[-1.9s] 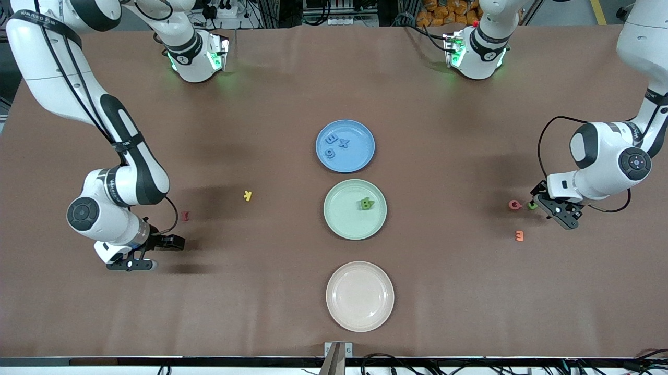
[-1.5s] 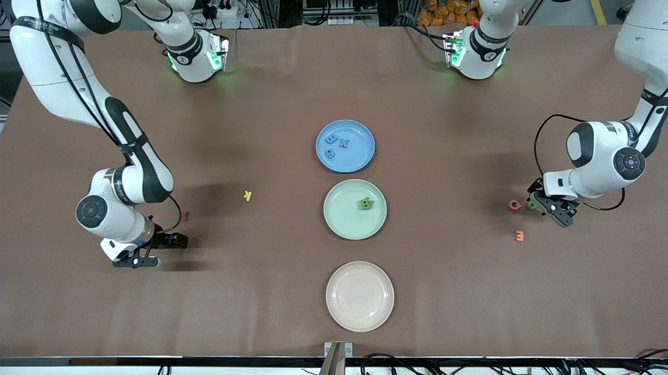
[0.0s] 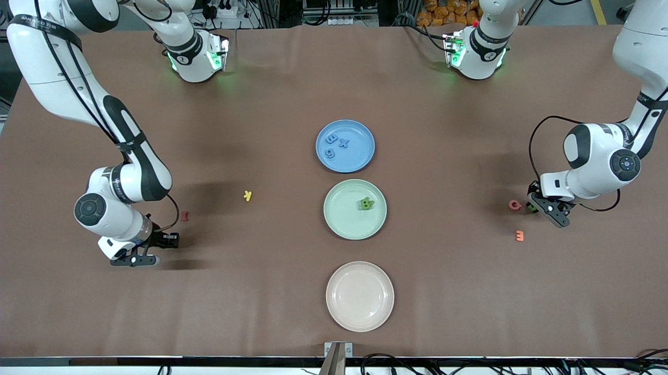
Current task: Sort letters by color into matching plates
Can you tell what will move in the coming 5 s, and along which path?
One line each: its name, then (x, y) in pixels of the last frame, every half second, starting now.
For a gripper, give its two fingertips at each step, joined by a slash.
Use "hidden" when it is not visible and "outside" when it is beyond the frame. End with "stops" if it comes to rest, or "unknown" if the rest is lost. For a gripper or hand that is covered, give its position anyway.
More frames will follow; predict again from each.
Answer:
robot's left gripper: (529, 204)/(536, 209) (531, 212)/(538, 218) (506, 220)/(513, 225) (457, 212)/(465, 217) (411, 209)/(420, 212) (382, 208)/(391, 210) (368, 204)/(376, 206) (363, 203)/(371, 205) (361, 204)/(369, 206) (358, 203)/(370, 206) (352, 207)/(380, 213)
robot's right gripper: (164, 246)/(176, 245) (167, 246)/(173, 246) (165, 246)/(177, 246) (161, 244)/(176, 243) (161, 242)/(175, 242) (163, 242)/(174, 242) (164, 242)/(174, 242) (164, 242)/(174, 242) (163, 240)/(173, 240) (177, 239)/(188, 240) (216, 230)/(226, 231)

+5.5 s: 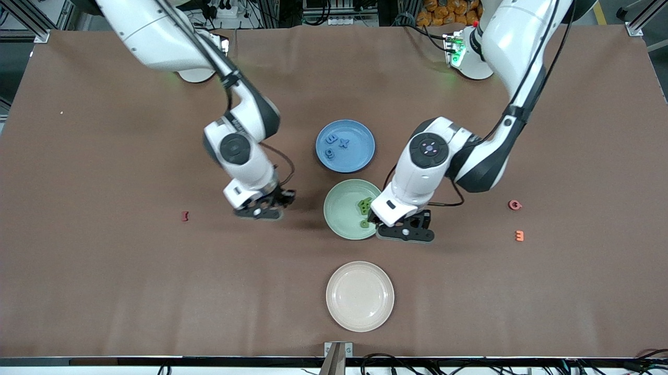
robot's left gripper: (377, 227)/(409, 230) (416, 227)/(453, 228) (477, 221)/(518, 222) (541, 197)/(586, 199) (579, 167)/(624, 173) (577, 142)/(623, 148) (550, 135)/(597, 144) (549, 134)/(595, 142) (560, 121)/(606, 127) (565, 130)/(611, 135) (558, 137)/(604, 142)
robot's right gripper: (274, 204)/(284, 205) (320, 170)/(330, 170) (331, 158)/(346, 157) (316, 160)/(343, 159) (278, 189)/(306, 189) (211, 221)/(241, 224) (143, 244)/(175, 249) (99, 249)/(135, 250) (52, 207)/(95, 208) (37, 150)/(83, 151) (34, 146)/(81, 146)

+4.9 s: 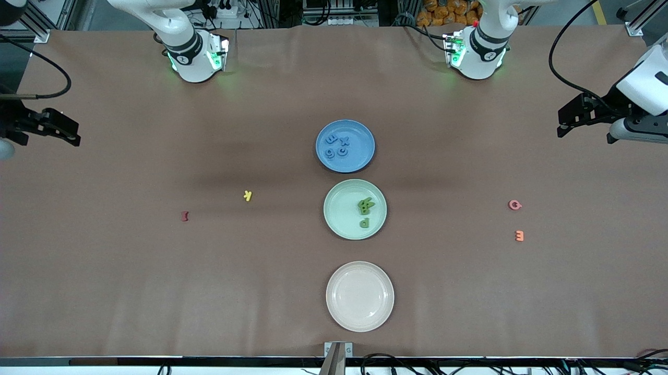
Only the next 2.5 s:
robot's right gripper: (30, 141)/(78, 142) (37, 149)/(84, 149) (36, 149)/(82, 149) (46, 150)/(90, 149) stops

